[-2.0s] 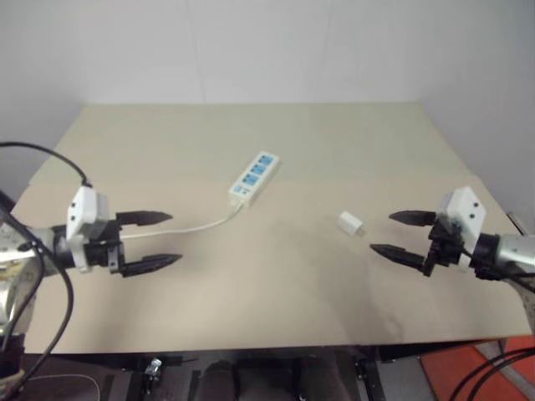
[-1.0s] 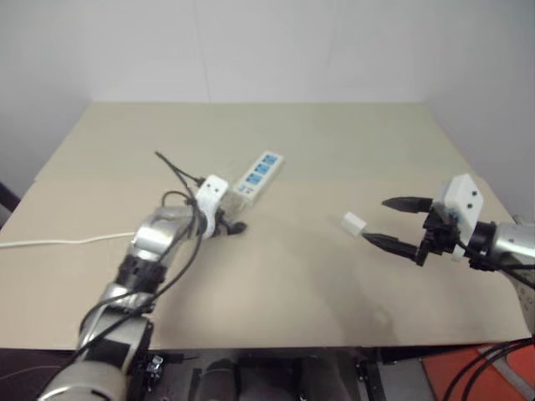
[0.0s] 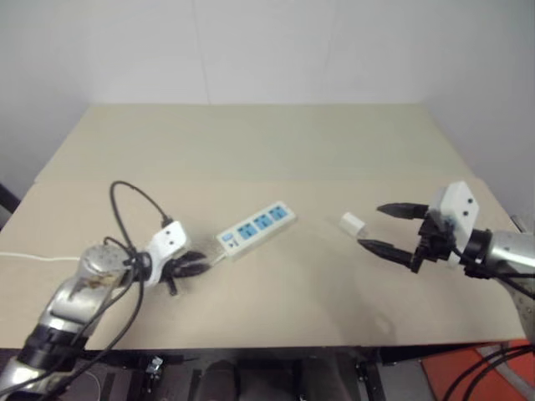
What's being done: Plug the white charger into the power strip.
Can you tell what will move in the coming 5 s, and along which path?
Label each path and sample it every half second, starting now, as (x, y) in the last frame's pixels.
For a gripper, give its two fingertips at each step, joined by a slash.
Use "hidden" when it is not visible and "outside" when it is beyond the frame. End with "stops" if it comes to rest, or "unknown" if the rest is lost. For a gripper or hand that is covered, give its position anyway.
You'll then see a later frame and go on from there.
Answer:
white power strip with blue sockets: (257, 230) (257, 230) (261, 229) (274, 245) (292, 268) (290, 268) (290, 268) (289, 268) (287, 267) (287, 267) (282, 267)
white charger: (354, 224) (354, 224) (355, 225) (355, 226) (355, 225) (354, 224) (354, 224) (353, 224) (345, 216) (317, 180) (293, 224)
left gripper: (206, 256)/(211, 267) (218, 229)/(235, 253) (232, 226)/(249, 252) (244, 238)/(256, 265) (260, 252)/(265, 286) (257, 252)/(262, 286) (257, 252)/(261, 286) (256, 252)/(261, 286) (255, 252)/(260, 286) (254, 252)/(259, 286) (250, 251)/(254, 284)
right gripper: (376, 208)/(357, 241) (373, 208)/(353, 239) (371, 205)/(351, 237) (368, 199)/(349, 231) (361, 198)/(342, 227) (352, 206)/(331, 225) (352, 211)/(332, 231) (351, 210)/(334, 229) (338, 206)/(327, 220) (304, 171)/(298, 180) (282, 208)/(278, 221)

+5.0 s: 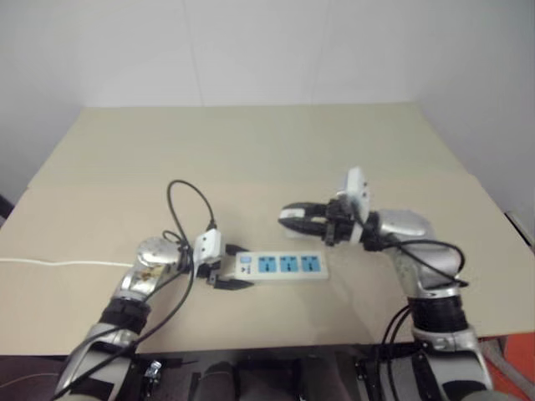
white charger: (293, 224) (261, 248) (257, 250) (257, 250) (259, 250) (263, 251) (267, 252) (263, 254) stops
right gripper: (282, 208)/(278, 221) (252, 231)/(247, 246) (247, 234)/(242, 248) (247, 234)/(242, 248) (248, 235)/(245, 249) (253, 236)/(250, 250) (257, 239)/(254, 253) (252, 241)/(250, 256) (254, 243)/(252, 257) (253, 243)/(252, 257) (257, 242)/(255, 264)

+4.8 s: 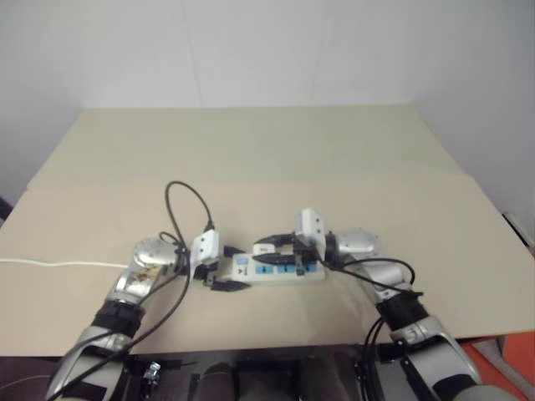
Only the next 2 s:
left gripper: (247, 252)/(252, 286) (244, 253)/(249, 286) (245, 253)/(247, 291) (222, 246)/(223, 285) (204, 240)/(203, 281)
right gripper: (253, 243)/(252, 257) (263, 241)/(259, 275) (267, 239)/(263, 272) (315, 225)/(308, 260) (354, 214)/(344, 251)

